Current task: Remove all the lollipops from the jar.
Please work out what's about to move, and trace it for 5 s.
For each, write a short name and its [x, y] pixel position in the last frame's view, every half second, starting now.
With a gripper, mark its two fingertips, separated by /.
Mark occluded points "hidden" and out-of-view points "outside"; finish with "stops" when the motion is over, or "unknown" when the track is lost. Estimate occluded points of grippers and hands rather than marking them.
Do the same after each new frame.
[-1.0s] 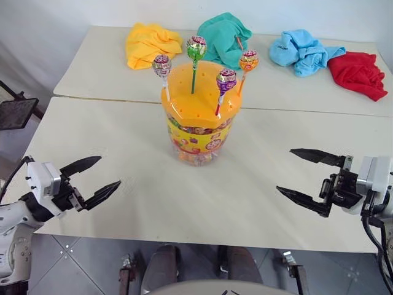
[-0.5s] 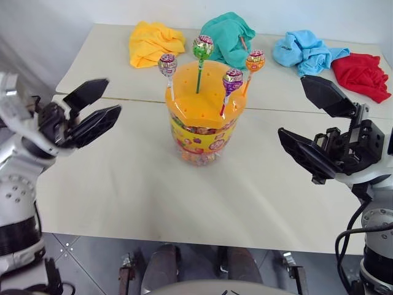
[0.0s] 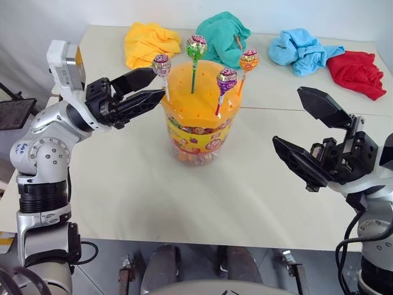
white lollipop: [164, 73] [130, 18] [101, 169] [98, 181] [98, 183] stops
green lollipop: [195, 58] [195, 58] [195, 58] [195, 58] [195, 58] [197, 59] [196, 59] [195, 58] [195, 58] [196, 58] [183, 66]
left gripper: [157, 72]/[165, 92] [128, 10]/[131, 12] [102, 171]/[104, 173] [89, 126]/[98, 138] [166, 67]/[172, 86] [195, 69]/[197, 76] [142, 27]/[144, 30] [103, 102]/[106, 104] [124, 62]/[134, 81] [194, 62]/[200, 81] [190, 79]/[191, 84]
right gripper: [298, 88]/[273, 137] [316, 90]/[283, 135] [257, 155]/[254, 205] [281, 147]/[270, 193] [334, 95]/[308, 138] [341, 95]/[311, 136] [323, 100]/[291, 147] [268, 137]/[258, 186] [281, 115]/[264, 163] [304, 105]/[277, 148] [303, 110]/[276, 154]

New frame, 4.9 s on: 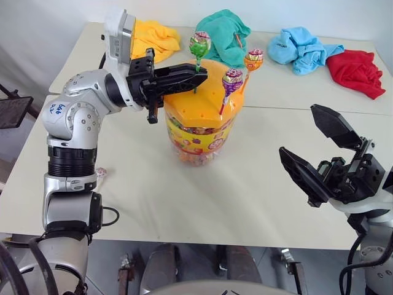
green lollipop: [199, 56] [117, 107] [103, 170] [102, 184] stops
orange lollipop: [247, 67] [247, 67] [247, 67] [247, 67] [241, 65] [308, 31] [323, 138] [310, 163] [296, 158] [284, 154] [284, 154]
purple lollipop: [224, 87] [224, 87] [224, 87] [224, 87] [224, 87] [224, 87] [217, 85] [214, 86] [212, 87] [213, 85] [301, 124]
left gripper: [206, 70]/[208, 75] [124, 116]/[125, 119] [105, 172]/[109, 176] [89, 124]/[99, 139] [99, 100]/[104, 121] [105, 100]/[104, 125] [143, 139]/[141, 168] [142, 136]/[144, 163] [129, 120]/[134, 144] [119, 106]/[127, 128] [144, 132]/[147, 159]
right gripper: [311, 106]/[280, 148] [270, 125]/[258, 178] [253, 153]/[254, 201] [263, 90]/[248, 121] [239, 69]/[228, 92] [288, 32]/[283, 40] [315, 141]/[312, 144] [280, 149]/[277, 155] [232, 122]/[230, 132] [196, 96]/[193, 106] [289, 132]/[288, 135]

